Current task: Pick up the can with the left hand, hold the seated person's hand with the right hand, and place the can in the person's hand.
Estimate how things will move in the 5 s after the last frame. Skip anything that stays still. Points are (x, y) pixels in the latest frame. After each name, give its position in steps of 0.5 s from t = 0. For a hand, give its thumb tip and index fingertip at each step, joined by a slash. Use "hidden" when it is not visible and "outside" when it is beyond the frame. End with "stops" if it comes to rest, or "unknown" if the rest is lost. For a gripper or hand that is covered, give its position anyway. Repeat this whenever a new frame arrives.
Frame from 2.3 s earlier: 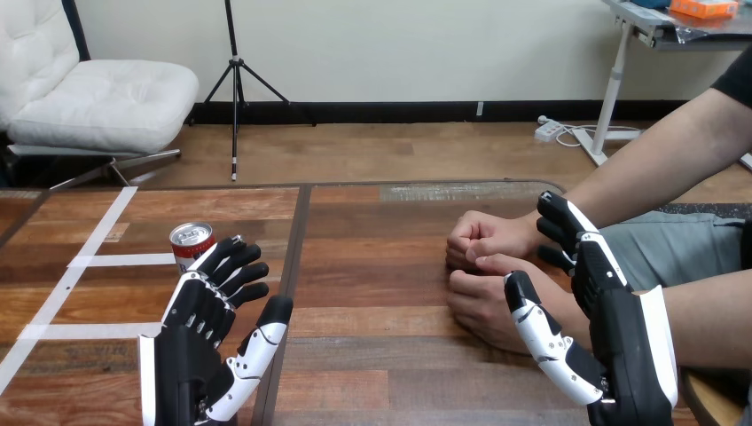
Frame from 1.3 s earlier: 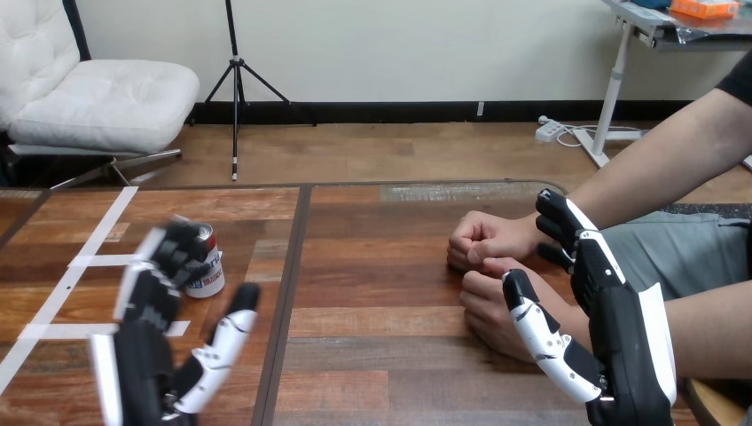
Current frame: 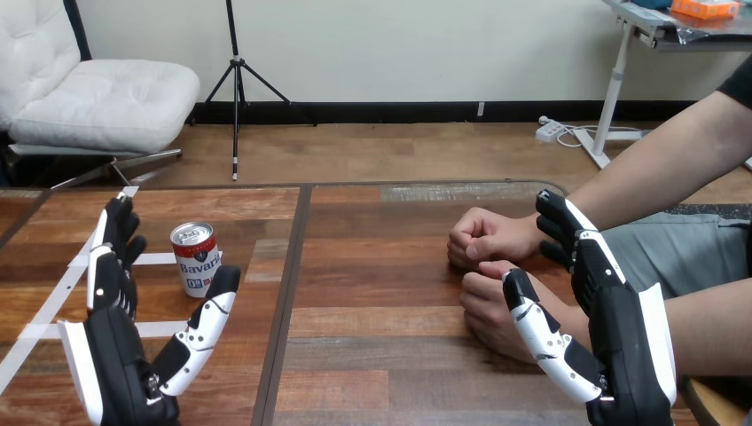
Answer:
left robot hand: (230, 267)/(123, 195) (227, 262)/(114, 193) (236, 260)/(125, 193) (232, 267)/(122, 200) (231, 270)/(123, 203) (232, 254)/(124, 185) (235, 234)/(131, 166) (239, 232)/(138, 167) (246, 233)/(152, 174) (246, 226)/(153, 170) (244, 223)/(153, 169)

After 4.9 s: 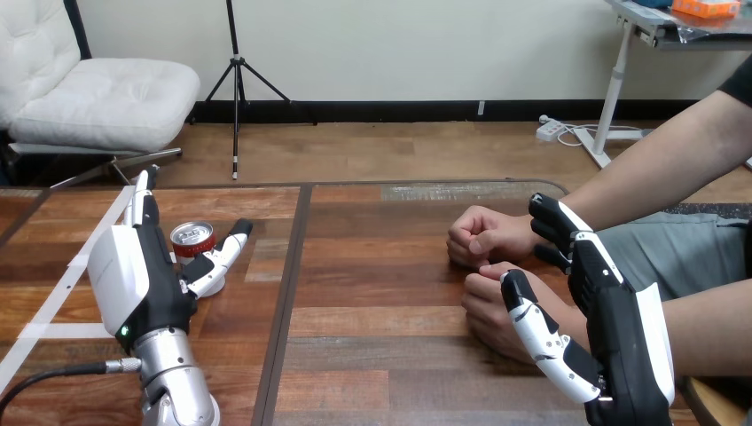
left robot hand: (246, 221)/(154, 167) (239, 229)/(149, 175) (236, 232)/(149, 181) (236, 228)/(150, 178) (235, 227)/(154, 175) (240, 225)/(162, 174) (246, 223)/(171, 175) (250, 227)/(177, 180) (249, 237)/(179, 187) (246, 248)/(179, 195) (241, 254)/(176, 199)

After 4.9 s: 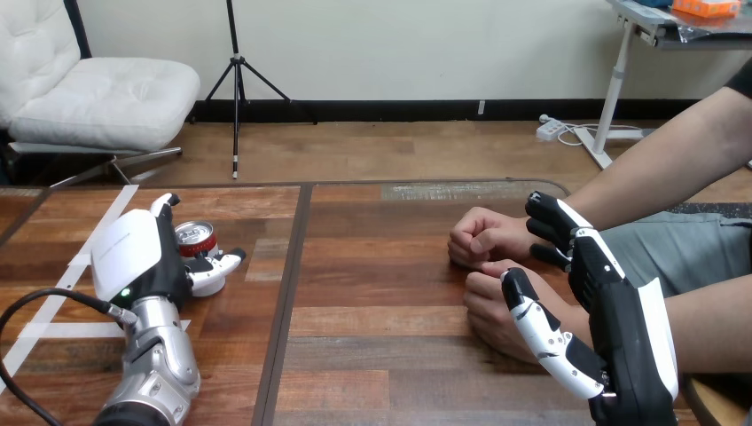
left robot hand: (242, 253)/(176, 199) (237, 258)/(173, 201) (237, 260)/(175, 204) (236, 260)/(178, 207) (235, 258)/(181, 207) (233, 257)/(183, 206) (231, 255)/(185, 205) (228, 251)/(186, 203) (227, 248)/(188, 206) stops

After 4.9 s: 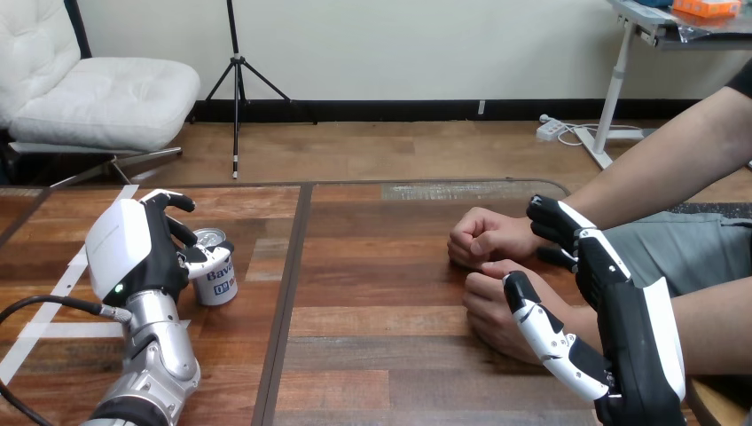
left robot hand: (230, 245)/(193, 206) (230, 243)/(193, 204) (230, 240)/(192, 198) (233, 237)/(192, 193) (237, 238)/(188, 192) (240, 239)/(181, 191) (244, 241)/(175, 191) (246, 248)/(177, 197) (249, 257)/(181, 205) (252, 262)/(187, 209) (258, 261)/(196, 209)
right robot hand: (512, 274)/(532, 199) (514, 273)/(533, 199) (517, 271)/(536, 195) (513, 272)/(533, 195) (510, 273)/(532, 195) (507, 275)/(532, 195) (503, 277)/(532, 195) (501, 279)/(531, 196) (499, 281)/(531, 196) stops

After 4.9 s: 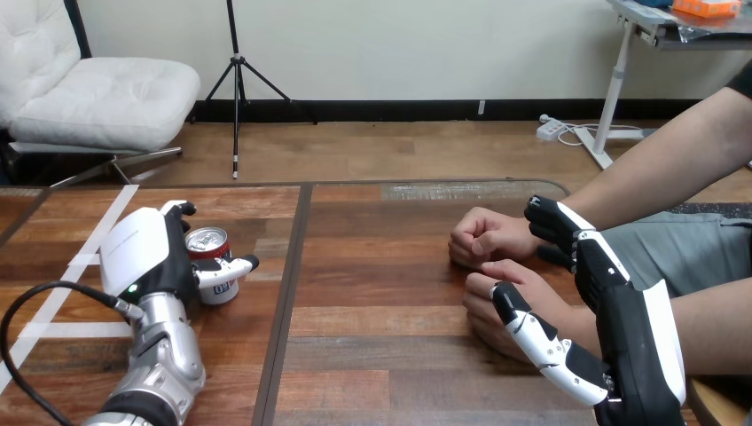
red and white can: (211, 266) (211, 266) (211, 266) (211, 266) (211, 266) (211, 266) (211, 266) (214, 269) (220, 275) (223, 279) (224, 280)
left robot hand: (256, 261)/(194, 209) (266, 258)/(206, 206) (270, 261)/(213, 208) (268, 269)/(213, 213) (267, 271)/(210, 217) (266, 268)/(208, 213) (262, 268)/(206, 212) (258, 266)/(209, 213) (257, 263)/(217, 216) (261, 261)/(222, 218) (262, 260)/(225, 220)
right robot hand: (499, 285)/(530, 201) (502, 288)/(533, 203) (505, 292)/(537, 206) (506, 295)/(539, 209) stops

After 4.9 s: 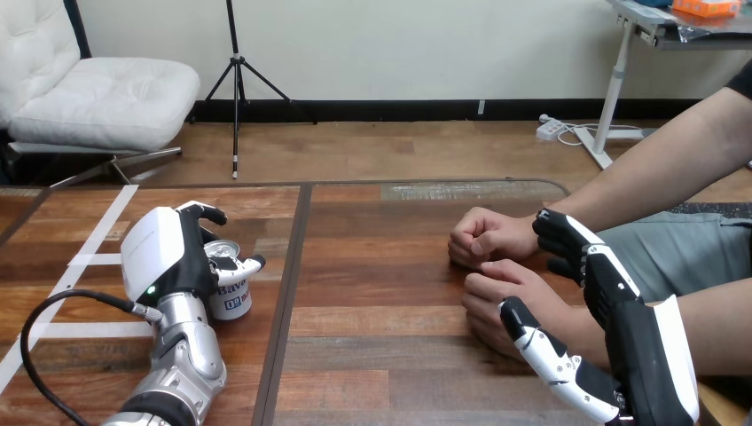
red and white can: (224, 280) (224, 281) (227, 282) (233, 284) (236, 286) (239, 289) (239, 293) (234, 298) stops
left robot hand: (262, 260)/(226, 220) (261, 260)/(224, 221) (264, 261)/(229, 224) (269, 262)/(234, 224) (271, 256)/(236, 218) (274, 250)/(238, 212) (277, 241)/(242, 202) (281, 229)/(247, 189) (284, 225)/(249, 184) (286, 225)/(250, 182) (284, 233)/(241, 180)
right robot hand: (508, 300)/(539, 213) (508, 298)/(539, 211) (508, 298)/(539, 211) (511, 295)/(544, 209) (509, 300)/(548, 209) (507, 304)/(552, 209) (503, 314)/(554, 213) (501, 328)/(555, 218) (508, 329)/(558, 217) (503, 331)/(552, 217) (498, 327)/(548, 212)

